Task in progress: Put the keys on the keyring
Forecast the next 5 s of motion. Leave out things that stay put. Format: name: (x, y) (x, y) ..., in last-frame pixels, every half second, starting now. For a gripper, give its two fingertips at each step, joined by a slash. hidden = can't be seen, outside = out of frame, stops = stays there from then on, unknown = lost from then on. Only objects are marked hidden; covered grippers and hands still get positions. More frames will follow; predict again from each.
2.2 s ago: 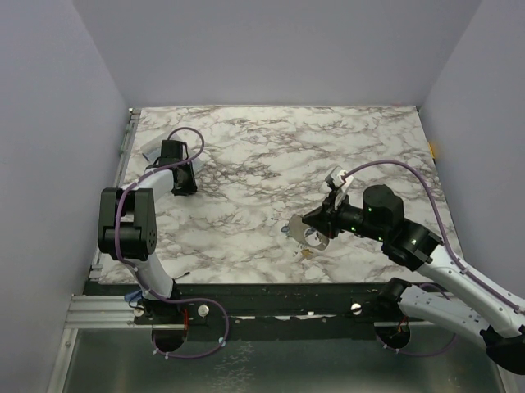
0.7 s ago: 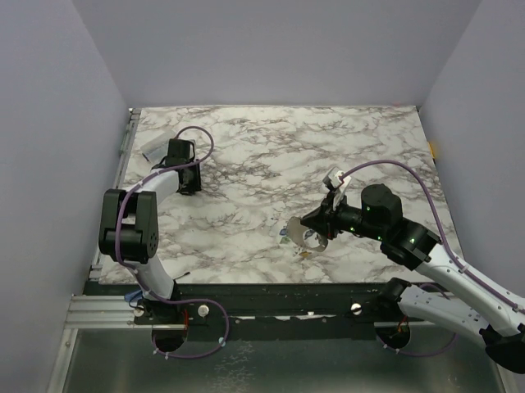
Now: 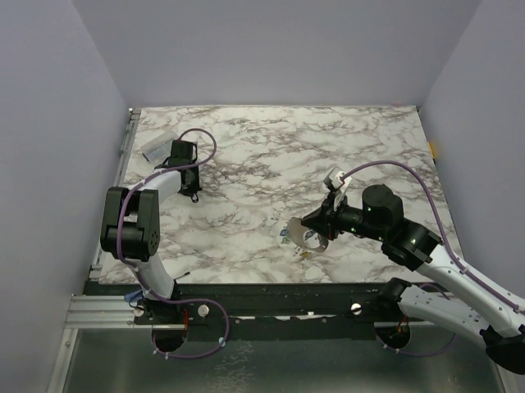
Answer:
metal keyring plate with keys: (306, 235) (306, 235) (306, 235) (306, 235) (306, 235) (307, 234) (308, 228) (307, 217) (309, 218) stops
key with black tag: (194, 196) (195, 196) (195, 201) (196, 204) (196, 203) (198, 202) (213, 201) (234, 211) hidden hidden hidden
robot's left gripper: (194, 189)/(194, 189) (196, 187)/(196, 187) (213, 189)/(215, 189) (196, 193)/(209, 195) (197, 195)/(201, 196) (201, 196)/(201, 196) (213, 189)/(213, 189) (241, 202)/(241, 202) (236, 218)/(236, 218) (232, 225)/(240, 226) (236, 223)/(242, 224)
robot's right gripper: (302, 220)/(303, 219) (302, 220)/(303, 219) (302, 219)/(303, 218) (302, 219)/(303, 218) (302, 219)/(303, 218) (302, 219)/(303, 218) (303, 213)/(304, 212) (304, 200)/(305, 199) (304, 203)/(305, 202) stops

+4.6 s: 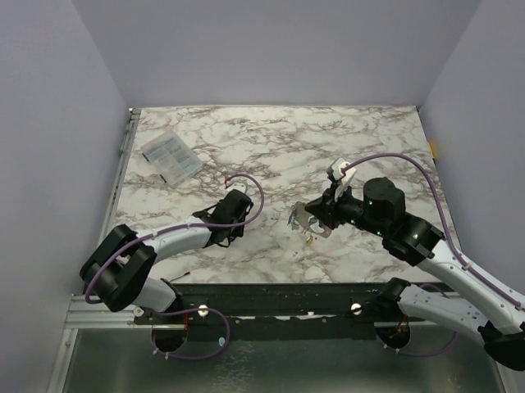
metal keyring plate with keys: (310, 220) (311, 220) (311, 221) (311, 221) (309, 217) (301, 216) (292, 216) (285, 217) stops
key with black tag: hidden hidden hidden hidden hidden hidden (263, 225) (267, 227) (272, 226) stops
robot's left gripper: (232, 225)/(240, 226) (238, 222)/(243, 223) (237, 225)/(241, 226) (238, 227)/(238, 227) (247, 214)/(247, 214) (259, 214)/(259, 214) (263, 222)/(263, 222) (268, 224)/(268, 224) (275, 221)/(275, 221) stops
robot's right gripper: (306, 205)/(307, 204) (306, 206)/(308, 204) (306, 206)/(308, 205) (306, 206)/(308, 205) (305, 203)/(306, 202) (295, 200)/(296, 198) (285, 203)/(286, 202) (280, 206)/(281, 205) (277, 209)/(278, 207) stops

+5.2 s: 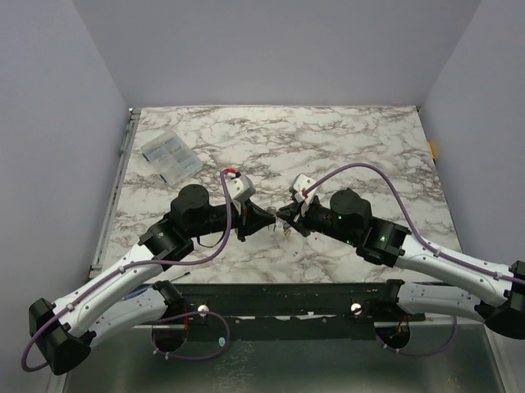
robot's left gripper: (276, 219)/(276, 219) (275, 216)/(275, 216) (276, 216)/(276, 216) (276, 216)/(276, 216) (275, 216)/(275, 216) (277, 216)/(277, 216) (274, 213)/(274, 213) (273, 213)/(273, 213) (274, 214)/(274, 214) (262, 206)/(270, 219) (260, 208)/(267, 224)
robot's right gripper: (278, 211)/(279, 210) (279, 212)/(280, 210) (279, 212)/(280, 211) (279, 213)/(279, 212) (278, 213)/(279, 212) (279, 214)/(280, 212) (279, 213)/(280, 212) (280, 213)/(281, 212) (281, 215)/(282, 213) (281, 216)/(282, 214) (280, 223)/(281, 221)

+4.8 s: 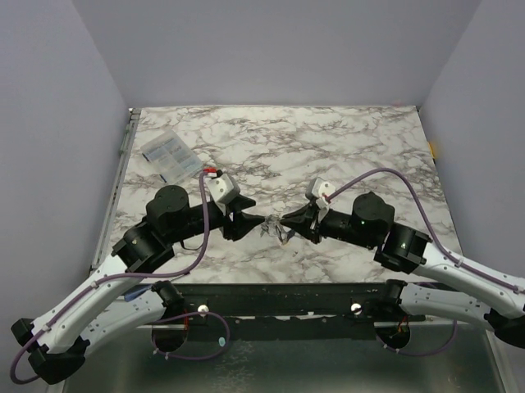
metal keyring plate with keys: (280, 227) (281, 230) (283, 233) (284, 233) (284, 233) (286, 229) (287, 216) (288, 219) (288, 225) (288, 229) (289, 229)
key with black tag: (276, 227) (276, 227) (275, 227) (274, 228) (275, 227) (276, 225) (278, 209) (279, 212) (279, 218) (278, 222) (281, 223)
robot's left gripper: (257, 203)/(265, 218) (265, 210)/(270, 230) (271, 216)/(272, 221) (274, 217)/(274, 217) (273, 215)/(273, 215) (263, 206)/(267, 214) (263, 203)/(269, 209) (262, 186)/(272, 205) (272, 191)/(280, 210) (273, 195)/(279, 211) (277, 204)/(279, 208)
robot's right gripper: (281, 219)/(282, 218) (279, 221)/(279, 219) (278, 218)/(279, 216) (279, 218)/(279, 217) (280, 221)/(281, 219) (283, 214)/(284, 213) (285, 197)/(286, 196) (285, 201)/(285, 200) (283, 209)/(283, 208) (283, 212)/(283, 210) (286, 213)/(286, 212)

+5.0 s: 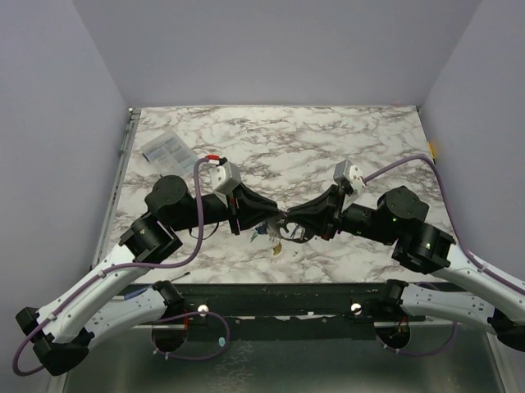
metal keyring plate with keys: (289, 229) (290, 229) (289, 232) (285, 233) (284, 233) (284, 233) (282, 242) stops
robot's left gripper: (277, 204)/(279, 208) (270, 200)/(274, 212) (276, 201)/(279, 215) (277, 206)/(279, 218) (279, 209)/(280, 214) (280, 213)/(280, 213) (280, 215)/(280, 215) stops
robot's right gripper: (286, 213)/(286, 212) (289, 213)/(290, 211) (284, 214)/(285, 213) (280, 213)/(281, 212) (280, 215)/(280, 213) (280, 218)/(281, 215) (279, 230)/(281, 217) (288, 233)/(292, 212) (285, 220)/(287, 210) (284, 218)/(285, 213) (283, 216)/(284, 213)

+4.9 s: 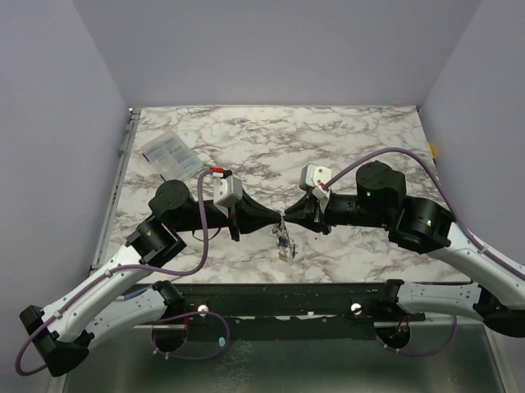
metal keyring plate with keys: (285, 240) (285, 242) (284, 237) (285, 234) (288, 231) (291, 231) (293, 234) (285, 240) (290, 239) (298, 238) (300, 240)
key with black tag: (279, 229) (281, 230) (284, 241) (285, 246) (291, 245) (294, 245) (290, 245) (279, 250) (290, 251) (301, 248) (300, 248)
robot's left gripper: (281, 218)/(281, 218) (282, 219)/(282, 219) (280, 213)/(282, 225) (272, 202)/(277, 220) (278, 201)/(283, 218) (284, 207)/(286, 212) (287, 210)/(287, 210) (282, 207)/(285, 217) (281, 209)/(284, 224) (283, 217)/(284, 224) (282, 223)/(282, 223)
robot's right gripper: (283, 217)/(284, 212) (283, 216)/(283, 216) (286, 216)/(286, 216) (293, 211)/(293, 211) (294, 209)/(294, 208) (291, 210)/(292, 210) (288, 208)/(288, 207) (287, 212)/(287, 211) (286, 216)/(286, 216) (282, 218)/(282, 217) (280, 218)/(280, 218)

